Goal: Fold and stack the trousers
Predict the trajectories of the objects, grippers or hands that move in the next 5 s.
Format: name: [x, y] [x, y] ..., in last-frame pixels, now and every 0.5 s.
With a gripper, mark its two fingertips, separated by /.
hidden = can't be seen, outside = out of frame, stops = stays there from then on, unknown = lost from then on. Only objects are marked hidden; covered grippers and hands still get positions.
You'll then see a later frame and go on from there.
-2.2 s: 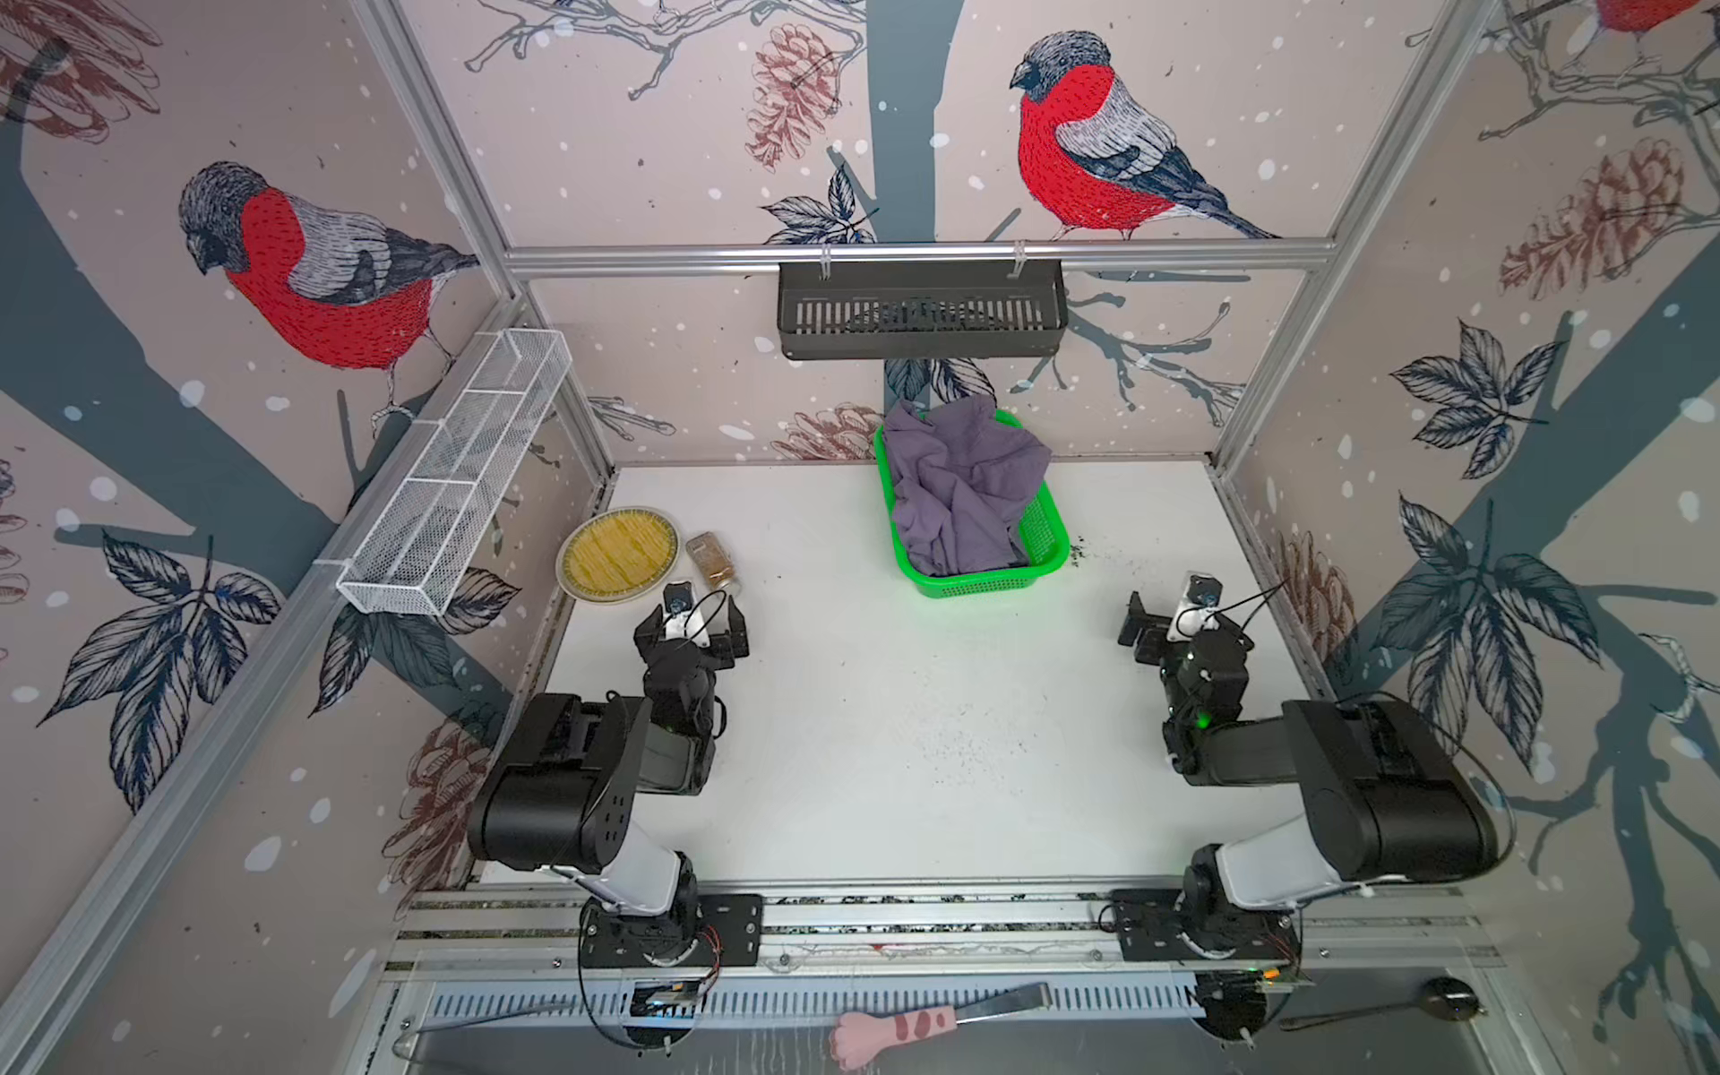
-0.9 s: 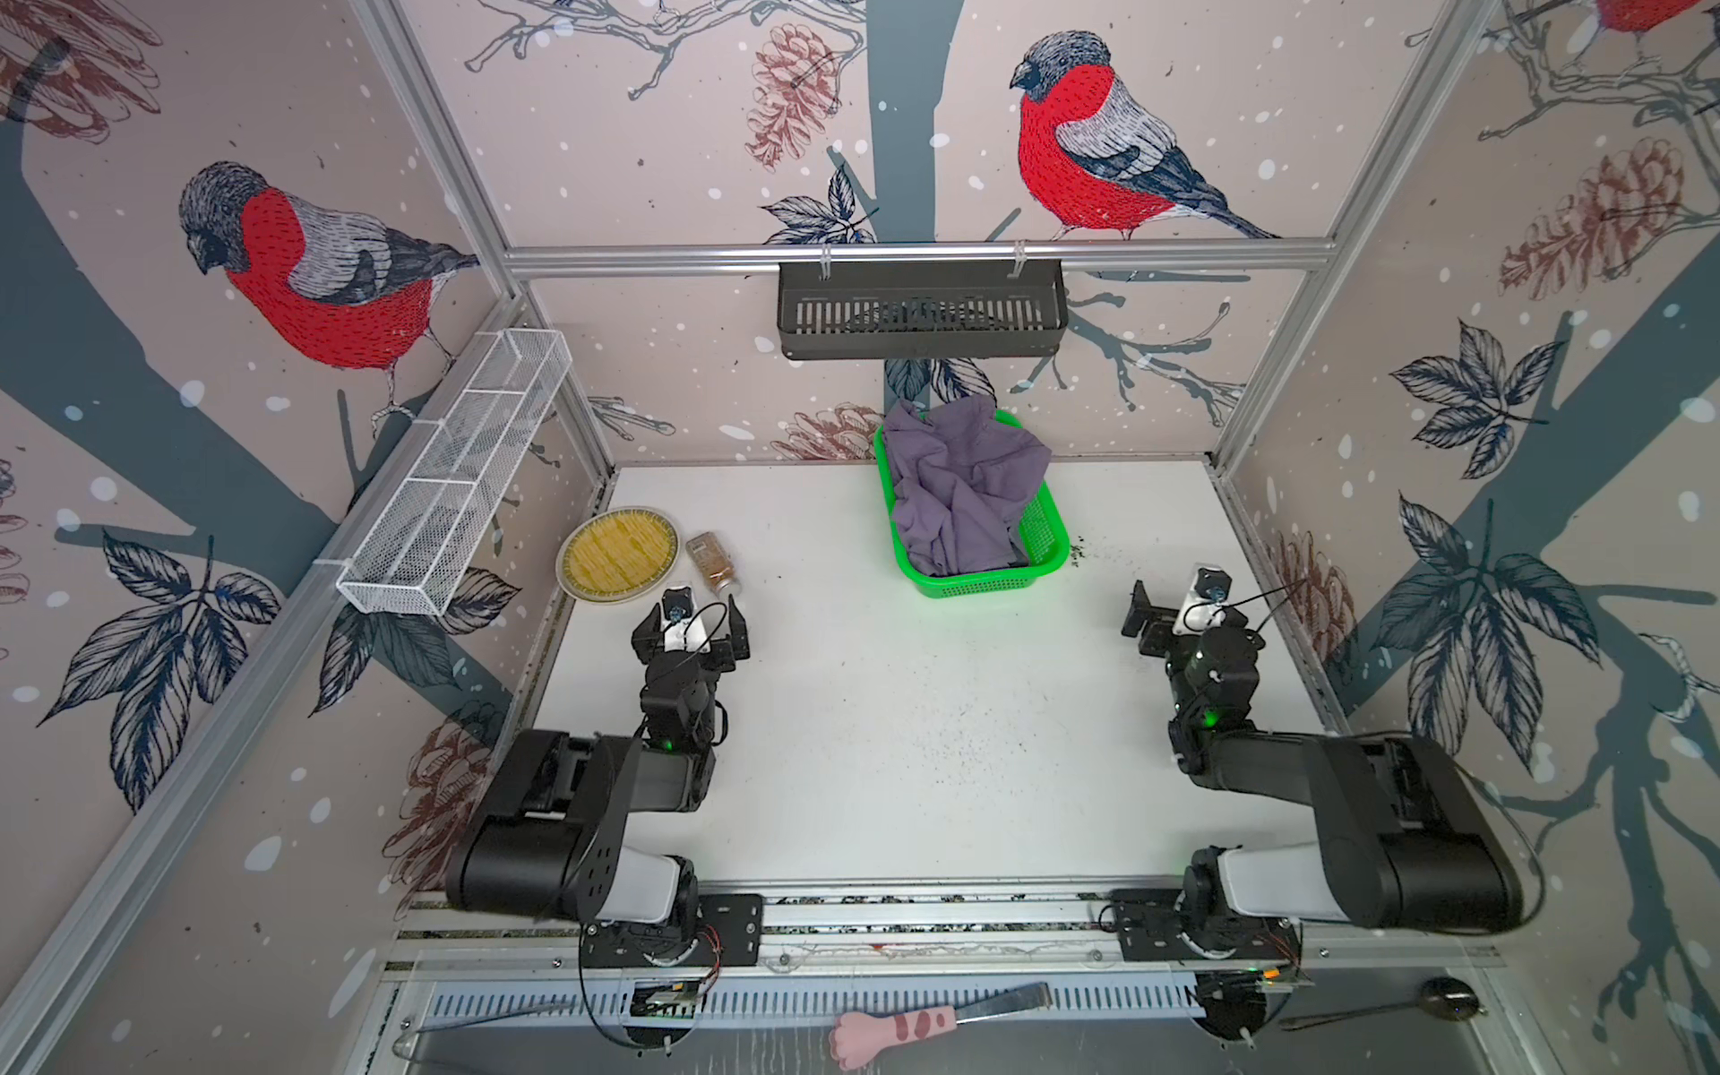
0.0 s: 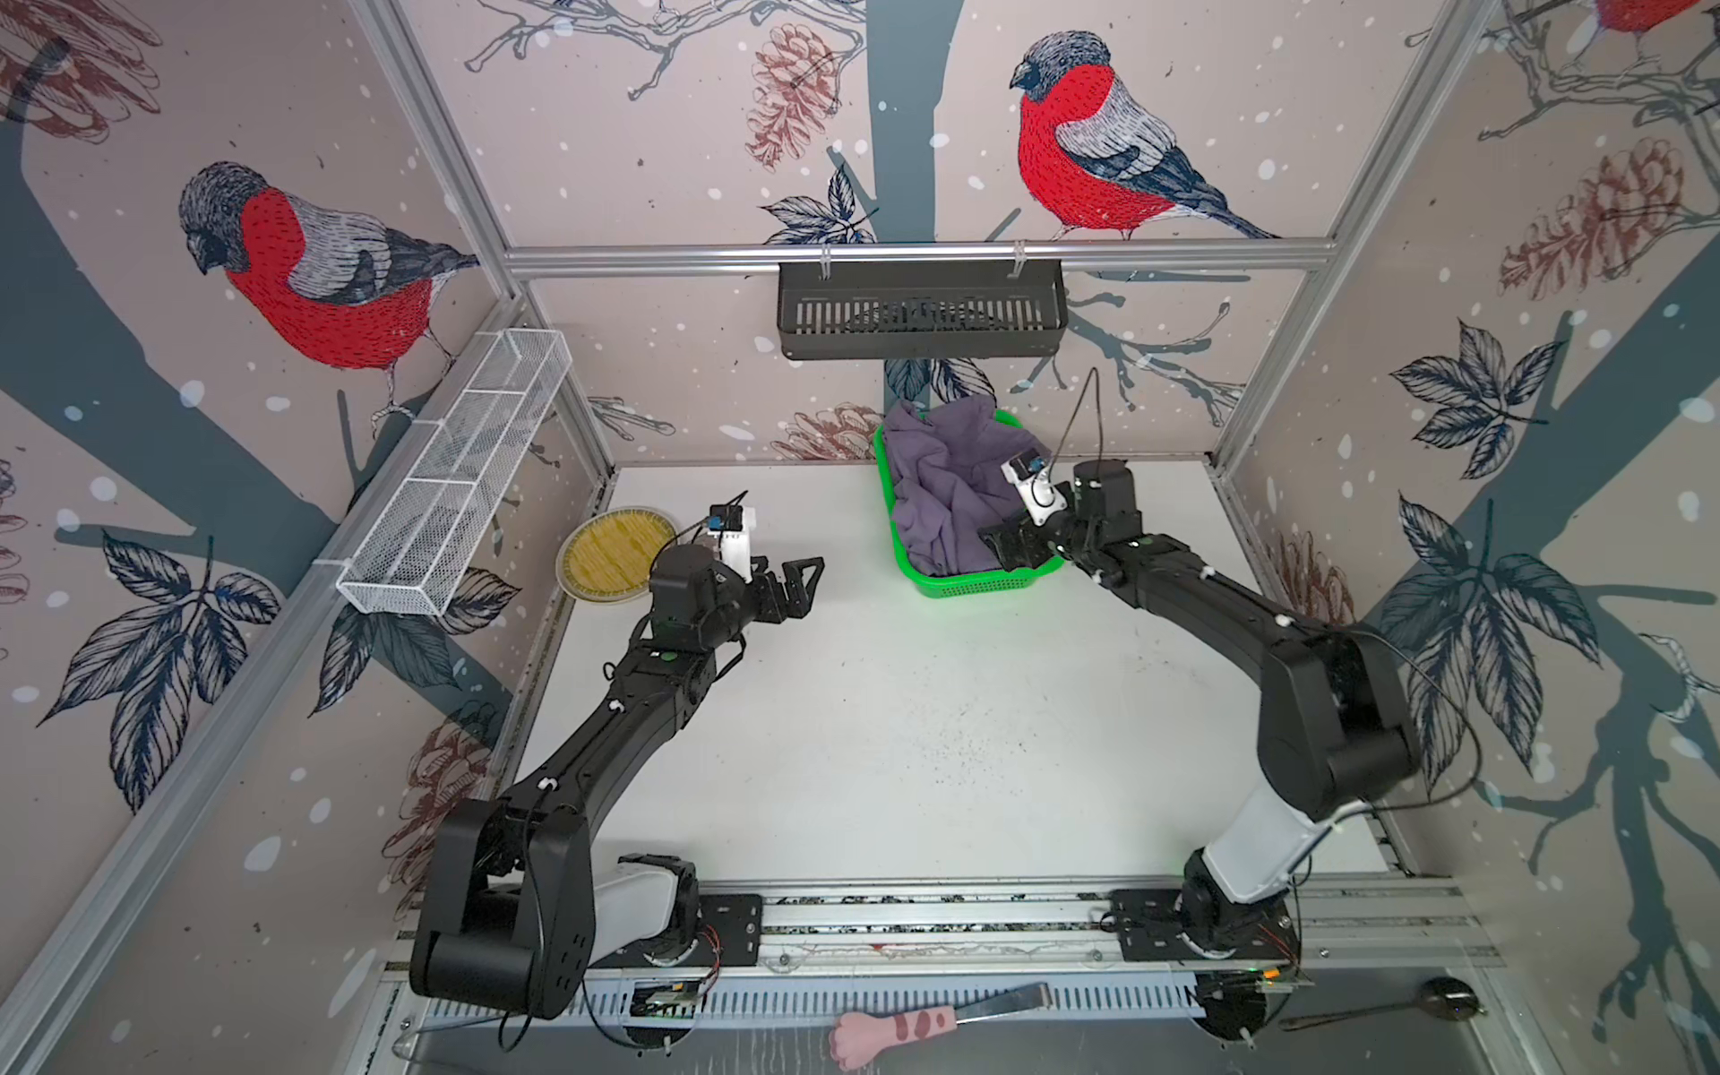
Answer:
purple trousers: [962, 486] [962, 486] [961, 486] [950, 473] [919, 471] [855, 559] [865, 706] [871, 734] [871, 734] [871, 734] [872, 649]
robot's left gripper: [770, 558]/[821, 562] [783, 567]/[831, 571] [788, 570]/[835, 574] [788, 564]/[834, 568] [727, 550]/[782, 544] [680, 544]/[744, 532] [683, 580]/[746, 565] [723, 667]/[779, 649] [754, 739]/[806, 711] [787, 777]/[820, 760] [763, 659]/[766, 658]
robot's right gripper: [980, 531]/[1026, 500] [934, 533]/[971, 500] [940, 524]/[949, 517] [958, 458]/[962, 455] [959, 375]/[965, 370] [905, 464]/[911, 458] [850, 682]/[880, 642] [950, 662]/[1000, 622] [921, 671]/[969, 648] [926, 670]/[951, 654] [997, 575]/[999, 574]

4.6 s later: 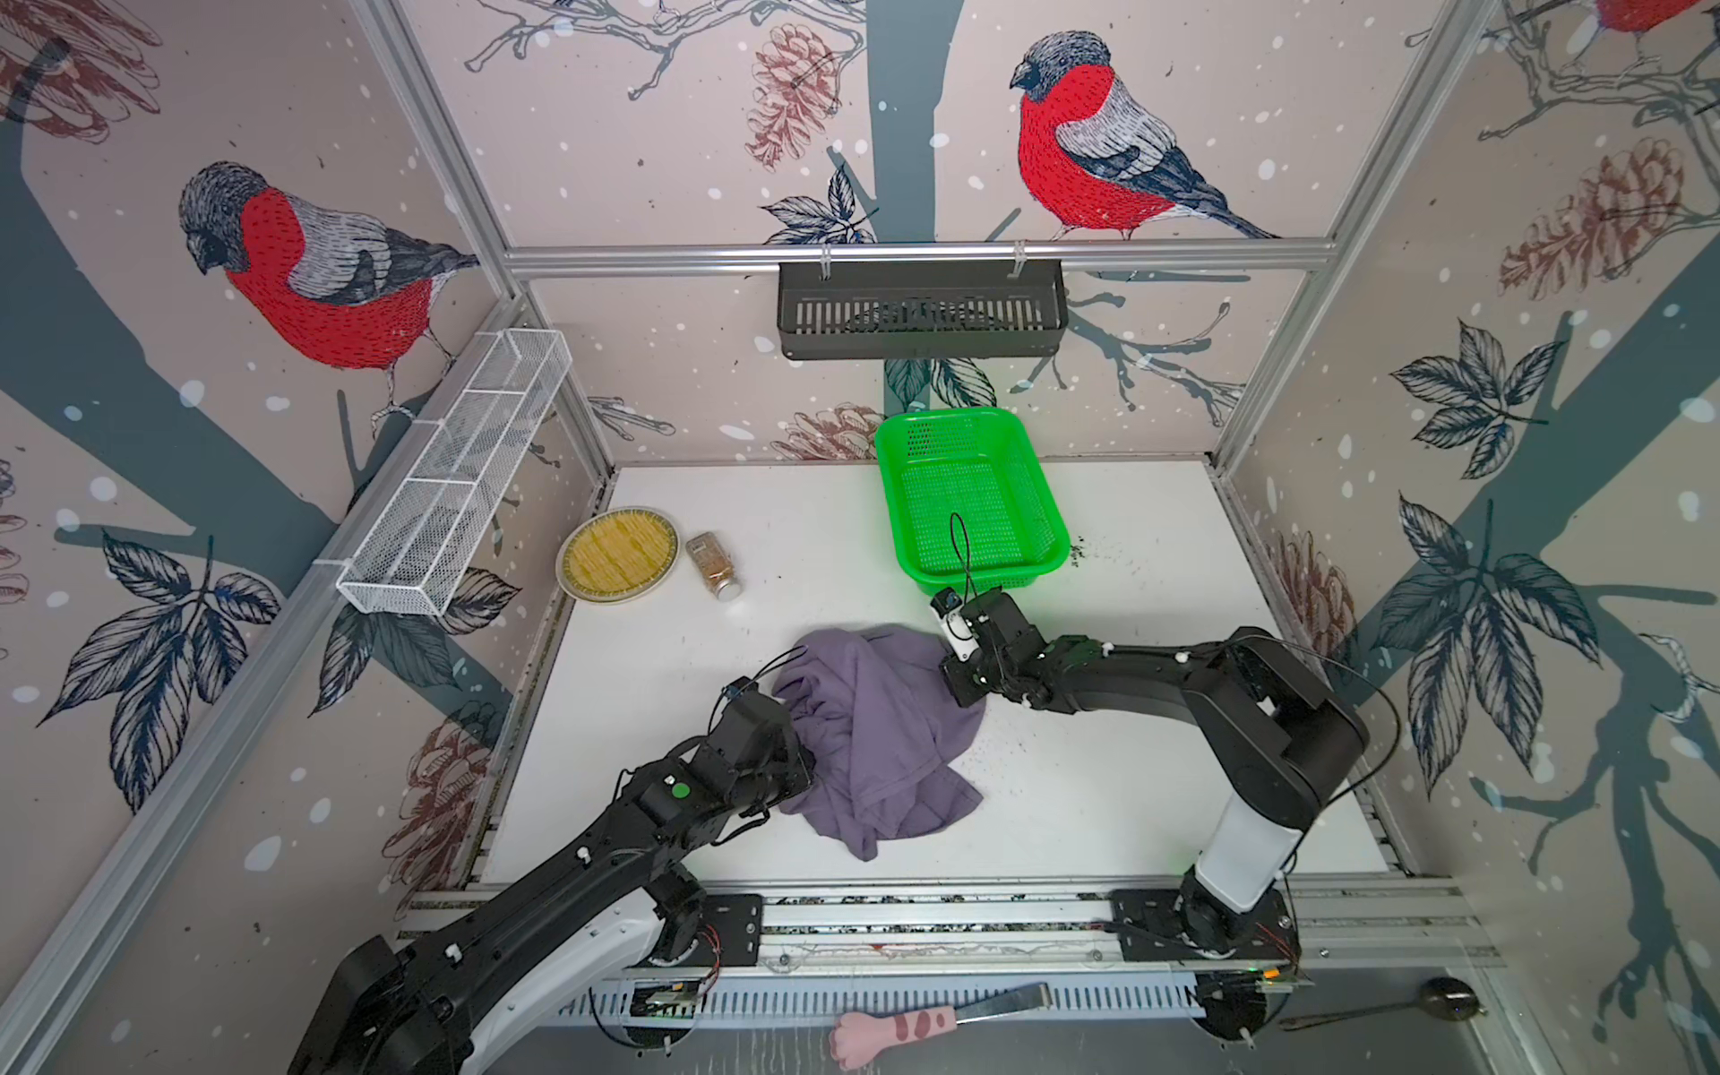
purple trousers: [873, 731] [871, 619] [926, 656] [925, 690] [893, 697] [892, 692] [898, 688] [898, 690] [918, 679] [985, 675] [1004, 675]
robot's left gripper: [805, 763]/[813, 759] [722, 606]/[725, 605] [806, 663]/[809, 663] [812, 707]/[842, 702] [723, 662]/[789, 652] [773, 666]/[830, 656] [816, 653]/[866, 645] [814, 657]/[864, 651] [821, 643]/[868, 636] [881, 647]/[918, 644] [944, 638]/[961, 638]
robot's right gripper: [941, 669]/[947, 665] [1040, 528]/[1043, 527] [1098, 568]/[1101, 567] [1026, 559]/[1028, 558] [821, 636]/[831, 618] [990, 632]/[1021, 606] [1010, 659]/[1042, 639] [974, 676]/[996, 651] [1025, 632]/[1027, 631] [1100, 613]/[1102, 613] [1114, 623]/[1116, 623]

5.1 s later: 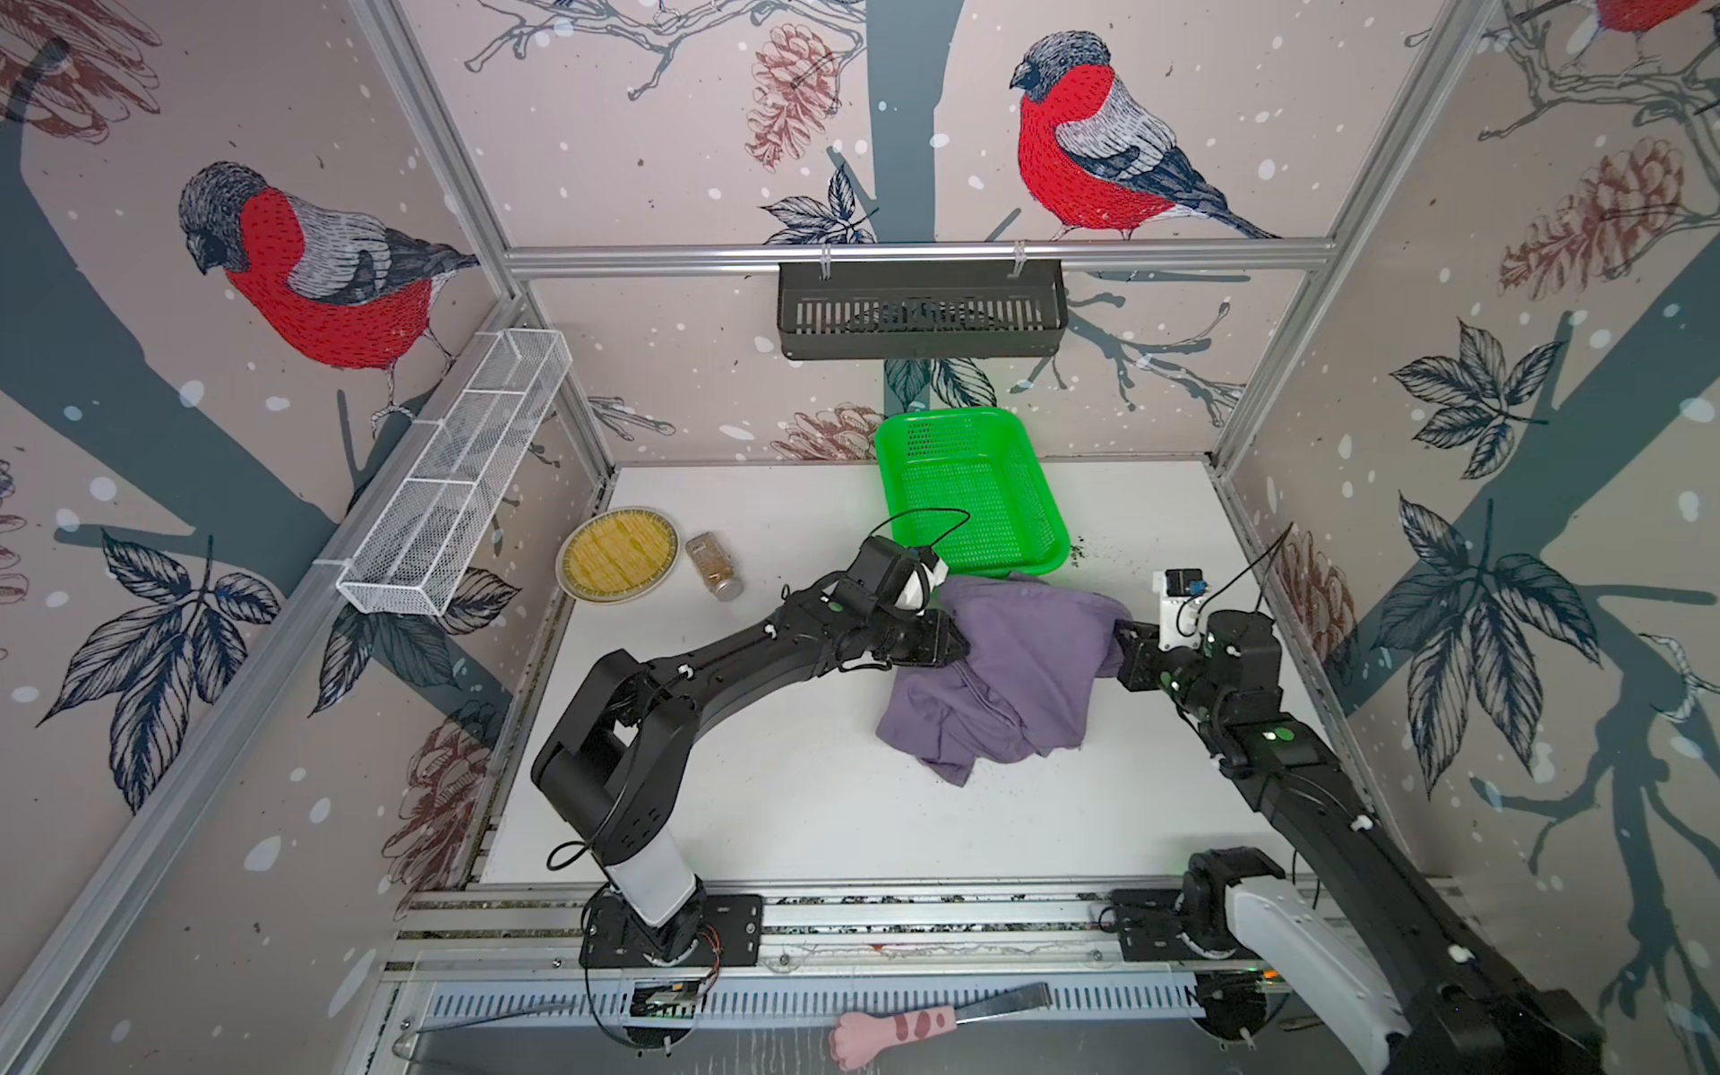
purple trousers: [1005, 675] [1010, 677] [1010, 675] [1023, 660] [1003, 646] [987, 652] [974, 662] [959, 669] [952, 686] [932, 727] [984, 709]
robot's left gripper: [952, 649]/[969, 649] [953, 688]/[974, 687] [974, 661]/[980, 660] [946, 636]/[946, 636] [693, 566]/[694, 565] [553, 619]/[554, 618] [613, 653]/[614, 652] [643, 657]/[644, 656] [650, 652]/[651, 651] [635, 642]/[635, 641] [599, 666]/[600, 664]
robot's right gripper: [1116, 624]/[1117, 624] [1121, 624]/[1122, 624] [1119, 630]/[1121, 630] [1135, 610]/[1137, 610] [1219, 531]/[1222, 531] [1339, 530]/[1343, 530] [1250, 550]/[1253, 550] [1101, 605]/[1103, 605] [1055, 683]/[1056, 683] [1082, 680]/[1084, 680] [1241, 621]/[1244, 623]

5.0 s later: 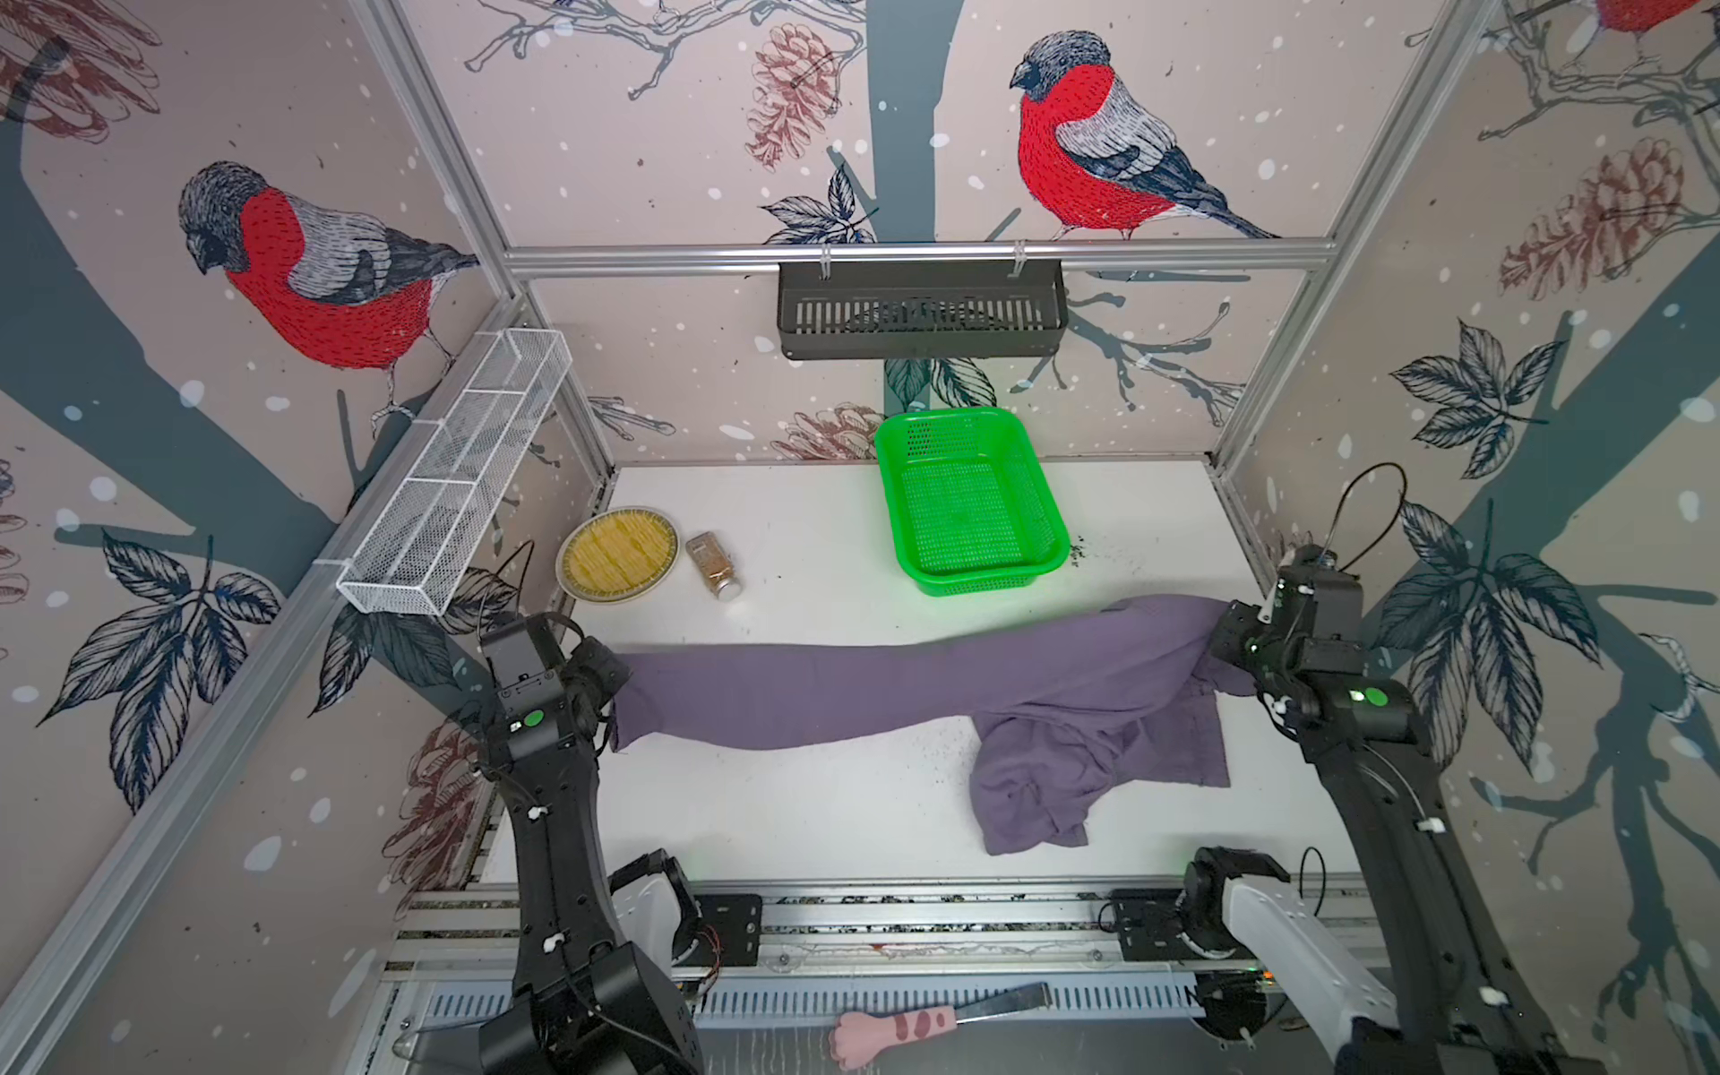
robot's left gripper: [599, 666]/[600, 664] [621, 683]/[622, 682] [624, 697]/[640, 675] [609, 720]/[642, 675] [645, 783]/[674, 736] [660, 778]/[676, 753] [663, 742]/[663, 741] [611, 682]/[612, 682] [612, 675]/[612, 675] [600, 660]/[601, 660] [606, 656]/[606, 655]
robot's right gripper: [1241, 621]/[1244, 623] [1234, 598]/[1237, 600] [1196, 617]/[1198, 618] [1169, 605]/[1186, 611] [1161, 564]/[1211, 578] [1140, 575]/[1191, 587] [1134, 614]/[1189, 629] [1140, 618]/[1194, 636] [1138, 615]/[1192, 634] [1146, 612]/[1199, 632] [1145, 599]/[1193, 618]

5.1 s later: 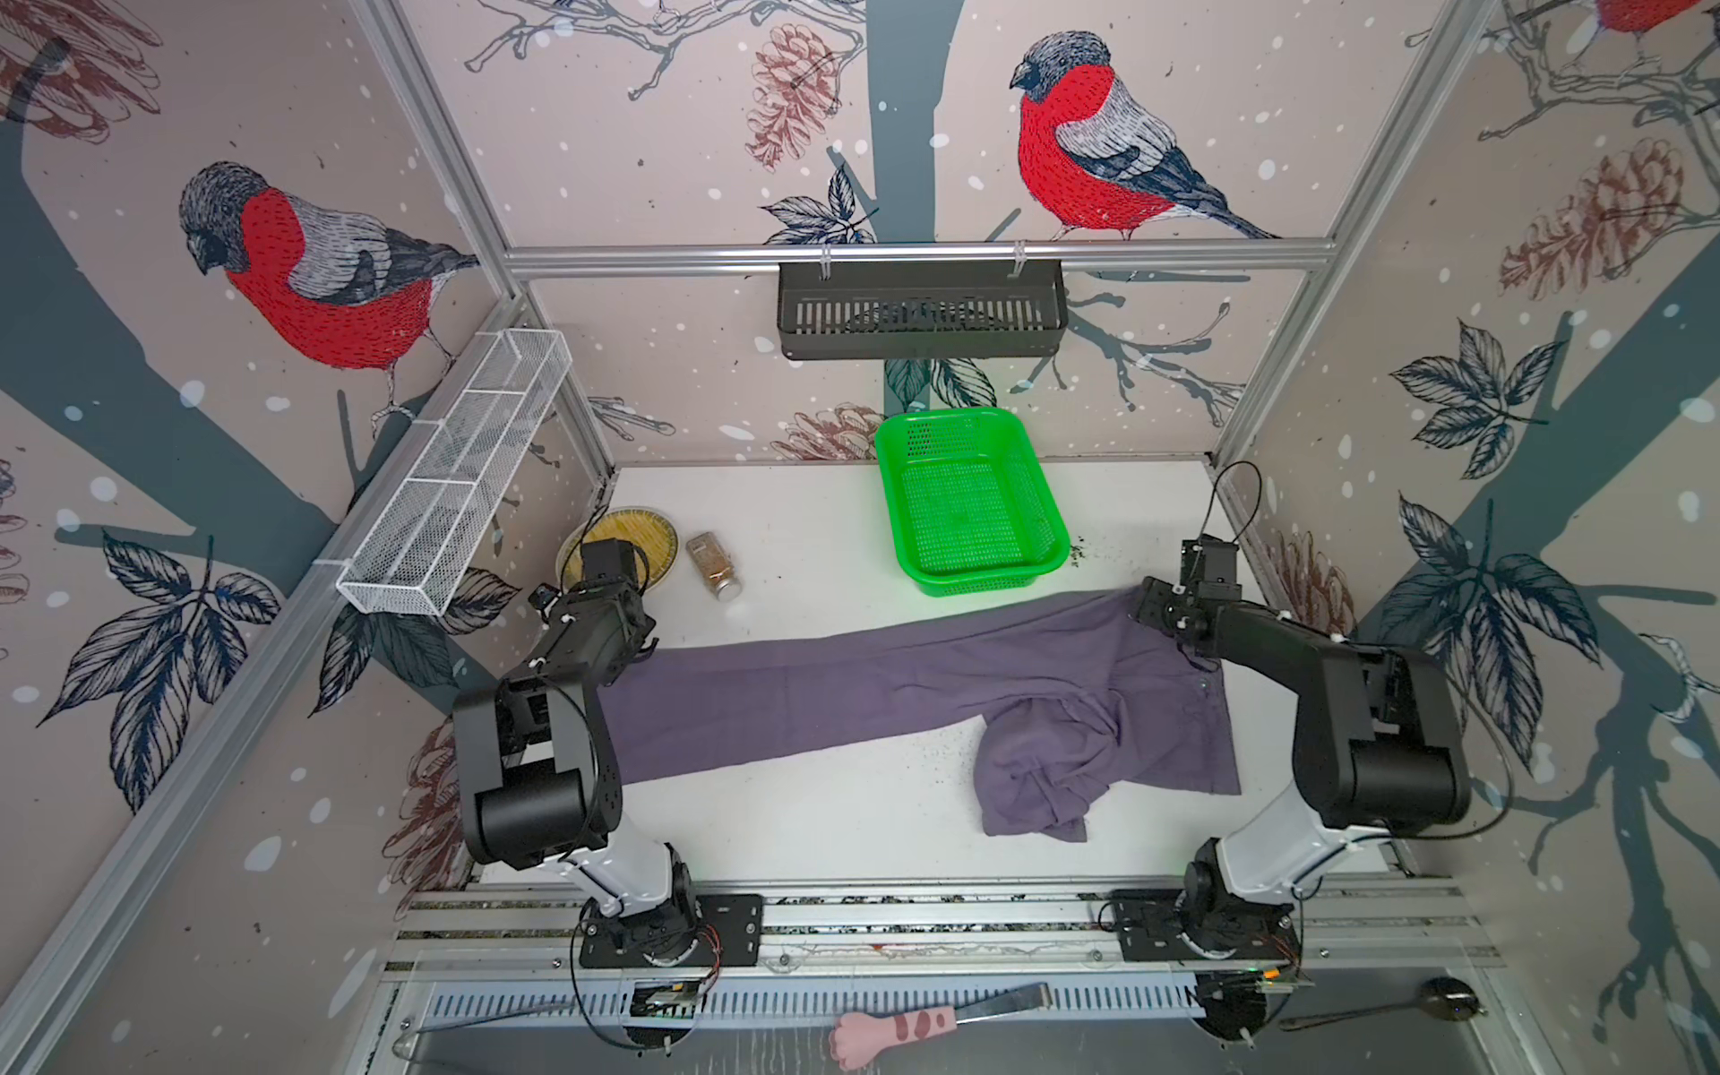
robot's left gripper: [607, 654]/[608, 653] [606, 641]/[618, 630] [585, 611]/[613, 588] [657, 702]/[693, 669] [657, 714]/[691, 683] [651, 705]/[684, 674] [678, 643]/[723, 614] [890, 696]/[939, 693] [1011, 762]/[1055, 774] [1062, 783]/[1062, 783] [1000, 724]/[1000, 724]
robot's right gripper: [1142, 600]/[1187, 618] [1129, 572]/[1166, 588] [1144, 554]/[1190, 573] [1165, 615]/[1217, 643] [1177, 621]/[1215, 642] [1194, 605]/[1236, 624] [1154, 577]/[1206, 596] [1151, 643]/[1205, 669] [1144, 663]/[1194, 693] stops

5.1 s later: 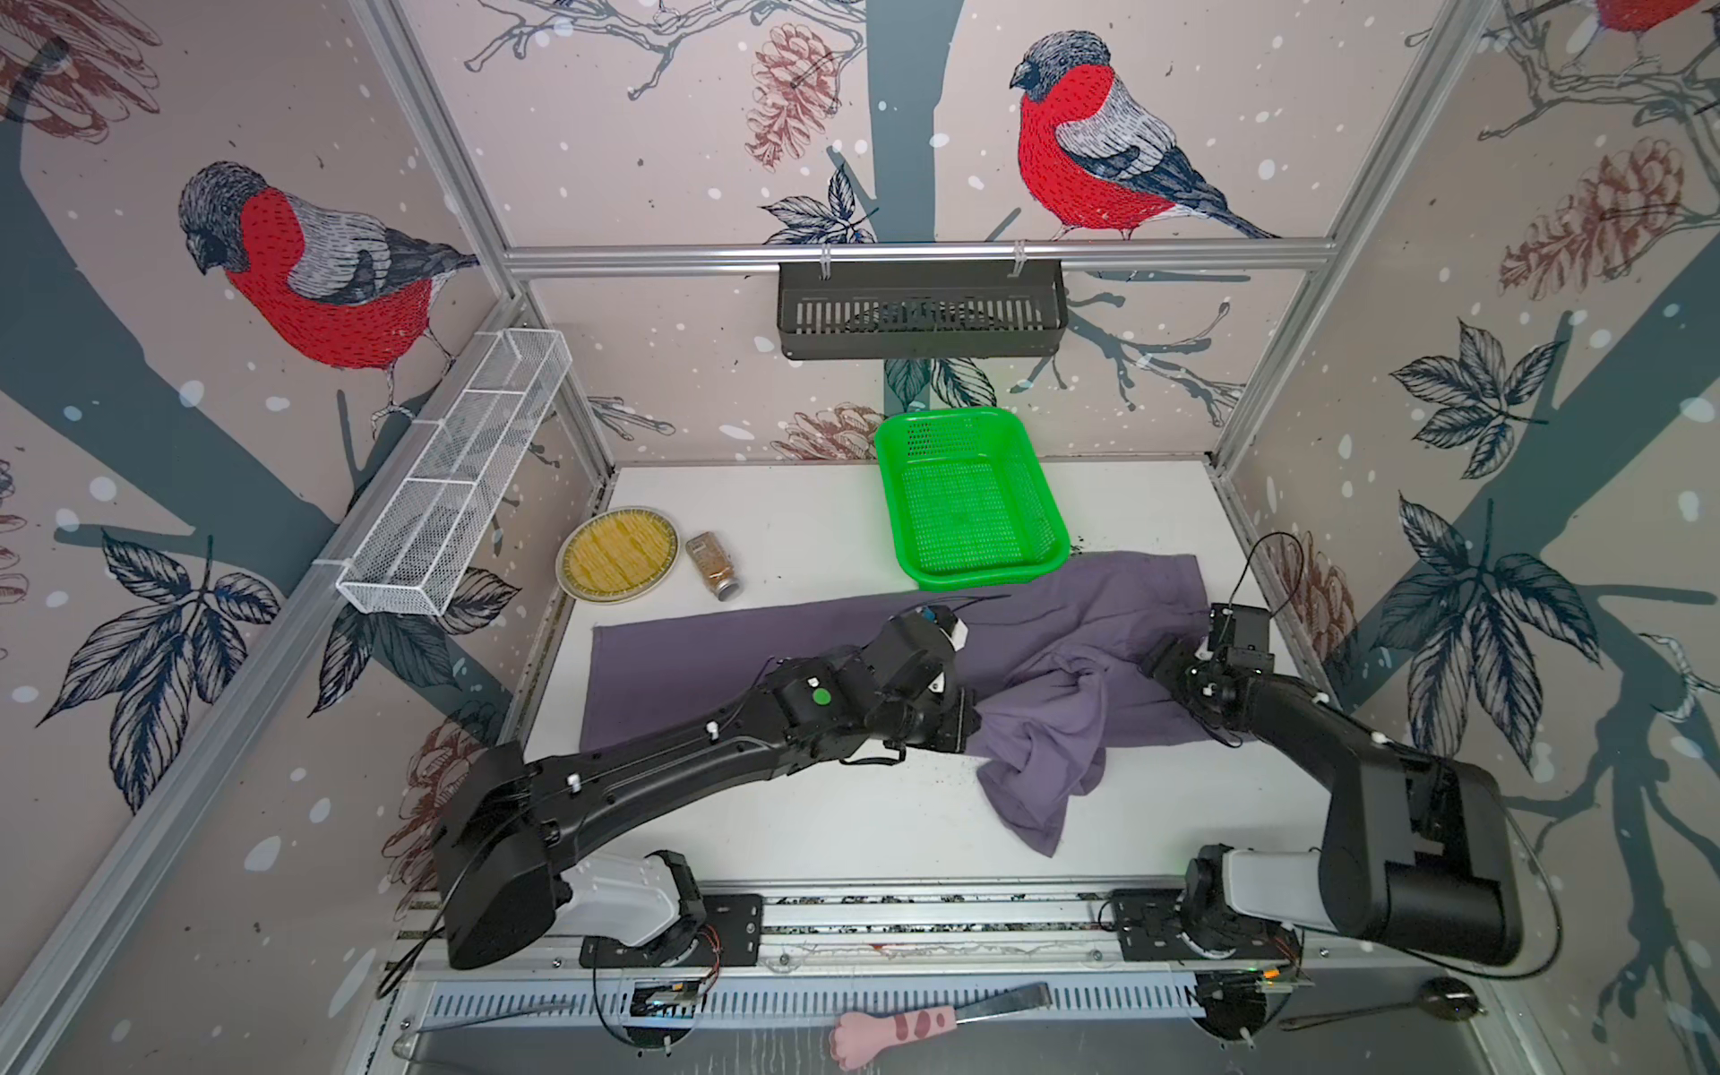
purple trousers: [935, 675] [935, 681] [941, 685] [941, 685] [941, 685] [938, 685] [922, 685] [908, 687] stops
robot's left gripper: [977, 720]/[977, 720] [916, 723]/[921, 723] [953, 716]/[997, 728] [1013, 821]/[1053, 843] [1000, 803]/[1015, 810] [968, 770]/[968, 770] [855, 680]/[855, 680] [837, 643]/[837, 643] [825, 675]/[862, 683] [795, 742]/[845, 743] [820, 818]/[855, 812]
robot's right gripper: [1150, 663]/[1192, 697] [1154, 659]/[1196, 693] [1165, 662]/[1212, 695] [1155, 664]/[1202, 695] [1152, 667]/[1199, 698] [1154, 671]/[1202, 701] [1158, 672]/[1206, 704] [1159, 670]/[1207, 701] [1105, 678]/[1157, 704] [1085, 755]/[1135, 782] [1106, 749]/[1129, 763]

